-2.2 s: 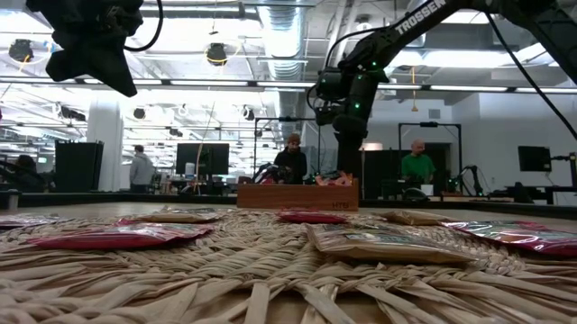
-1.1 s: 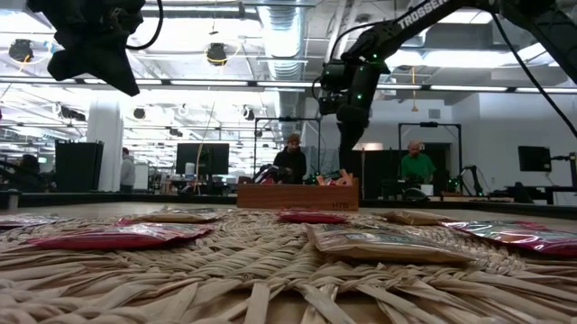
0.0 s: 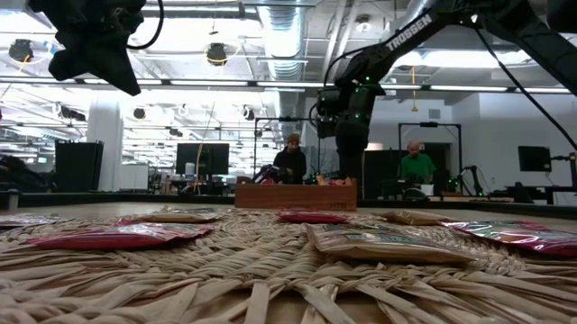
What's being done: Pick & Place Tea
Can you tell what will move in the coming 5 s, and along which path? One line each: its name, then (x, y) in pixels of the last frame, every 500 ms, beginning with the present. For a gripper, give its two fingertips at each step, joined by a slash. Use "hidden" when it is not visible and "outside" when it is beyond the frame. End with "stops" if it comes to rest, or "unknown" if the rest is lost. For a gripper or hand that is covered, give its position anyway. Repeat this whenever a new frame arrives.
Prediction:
orange tea packet: (334, 185) (334, 184) (334, 184) (334, 183) (333, 181) (333, 180) (333, 179) (332, 177) (331, 172) (334, 176) (337, 180)
robot's right gripper: (341, 180)/(342, 182) (338, 172)/(339, 174) (338, 171)/(338, 172) (338, 172)/(338, 172) (337, 169)/(337, 169) (338, 164)/(338, 164) (336, 164)/(336, 164) (337, 164)/(337, 164) (338, 156)/(338, 156) (336, 155)/(336, 155) (338, 165)/(338, 165)

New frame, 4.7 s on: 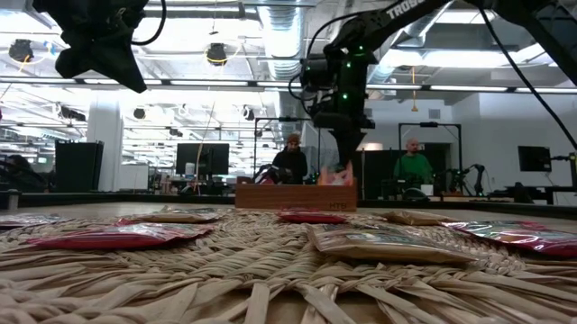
wooden tea box: (297, 196) (299, 196) (300, 196) (306, 196) (311, 196) (312, 196) stops
orange tea packet: (335, 180) (338, 180) (341, 179) (345, 179) (350, 179) (352, 185) stops
robot's left gripper: (145, 91)/(145, 91) (145, 91)/(145, 91) (145, 91)/(145, 91) (147, 90)/(147, 90) (147, 90)/(147, 90) (147, 90)/(147, 90) (147, 90)/(147, 90) (148, 89)/(148, 89) (153, 86)/(153, 86) stops
robot's right gripper: (343, 165)/(343, 165) (337, 163)/(337, 163) (344, 164)/(344, 164) (354, 165)/(354, 165) (360, 165)/(360, 165) (364, 165)/(366, 164) (392, 154)/(393, 153) (382, 160)/(386, 163) (350, 181)/(355, 185) (359, 192)/(364, 192) (366, 192)/(371, 190)

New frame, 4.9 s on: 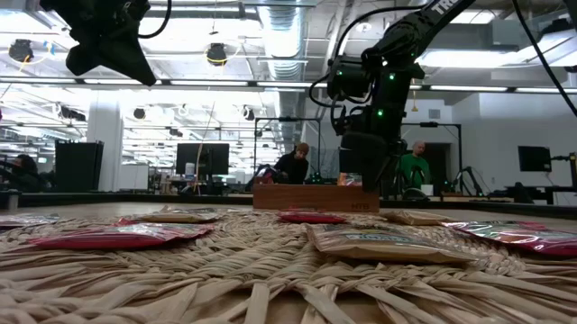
red tea packet: hidden hidden hidden hidden hidden hidden hidden hidden hidden (556, 214) (477, 159)
robot's left gripper: (155, 84)/(155, 84) (155, 84)/(155, 84) (159, 80)/(159, 80) (164, 76)/(164, 76) (163, 76)/(163, 76) (164, 77)/(164, 77) (162, 77)/(162, 77) (163, 76)/(163, 76) (164, 75)/(164, 75) (164, 75)/(164, 75) (169, 70)/(169, 70)
robot's right gripper: (365, 192)/(370, 191) (361, 189)/(366, 187) (344, 135)/(346, 138) (400, 128)/(398, 134) (555, 104)/(540, 119) outside outside outside outside outside (527, 188)/(527, 188)

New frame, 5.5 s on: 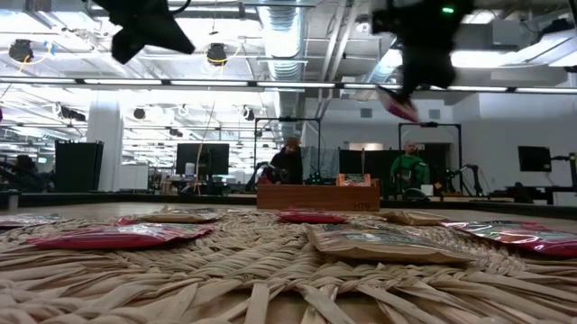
red tea packet: (398, 104) (331, 68) (312, 60) (311, 61) (309, 64) (305, 70) (304, 80) (311, 111) (316, 148) (321, 155) (325, 158)
robot's left gripper: (196, 51)/(196, 51) (244, 56)/(244, 56) (278, 51)/(280, 45) (304, 50)/(309, 36) (304, 50)/(307, 44) (304, 50)/(304, 50) (300, 63)/(300, 63) (315, 94)/(315, 94) (317, 140)/(317, 140) (315, 146)/(315, 146) (319, 150)/(319, 150)
robot's right gripper: (401, 102)/(401, 102) (326, 60)/(326, 60) (313, 55)/(313, 55) (313, 58)/(313, 58) (312, 57)/(312, 57) (311, 55)/(311, 55) (314, 47)/(317, 40) (352, 71)/(356, 59) (375, 83)/(380, 74) (370, 82)/(375, 73) (366, 83)/(371, 76)

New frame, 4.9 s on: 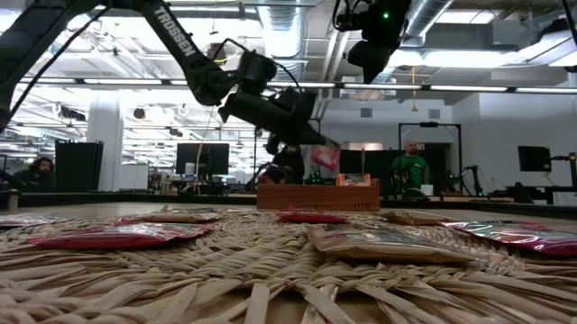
red tea packet: (326, 155) (318, 168) (317, 168) (318, 167) hidden hidden hidden hidden hidden hidden hidden
robot's left gripper: (324, 142)/(324, 142) (318, 153)/(318, 153) (318, 153)/(318, 153) (320, 150)/(320, 150) (319, 151)/(320, 150) (315, 146)/(319, 143) (282, 141)/(286, 135) (244, 167)/(247, 163) (202, 138)/(207, 132) (186, 97)/(190, 90) (183, 103)/(187, 98)
robot's right gripper: (366, 84)/(371, 76) (366, 83)/(370, 76) (363, 82)/(368, 75) (363, 82)/(368, 75) (362, 81)/(367, 75) (362, 81)/(367, 74) (366, 86)/(370, 81) (350, 92)/(353, 92) (303, 93)/(305, 97) (301, 170)/(302, 171) (302, 172)/(307, 174)

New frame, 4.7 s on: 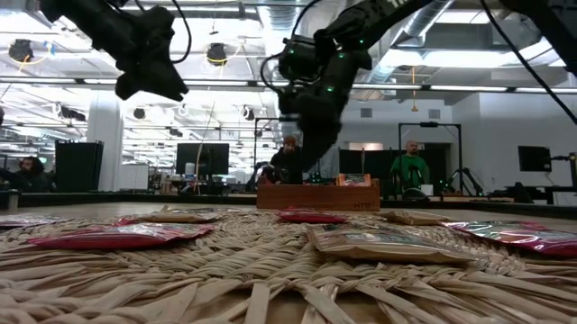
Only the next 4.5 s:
red tea packet: (303, 212) (303, 212) (303, 212) (305, 211) (307, 211) (310, 198) (316, 152) (320, 166) (321, 175) (318, 175)
robot's left gripper: (184, 99)/(188, 93) (183, 103)/(187, 98) (188, 99)/(191, 94) (189, 99)/(192, 94) (189, 99)/(192, 94) (189, 99)/(192, 94) (189, 98)/(192, 93) (191, 96)/(194, 91) (194, 93)/(197, 87) (194, 93)/(197, 87)
robot's right gripper: (299, 169)/(302, 172) (301, 175)/(306, 176) (302, 200)/(309, 201) (306, 218)/(313, 217) (308, 218)/(310, 218) (315, 196)/(315, 196) (317, 145)/(317, 145) (321, 160)/(321, 160) (324, 171)/(324, 171) (320, 171)/(320, 171)

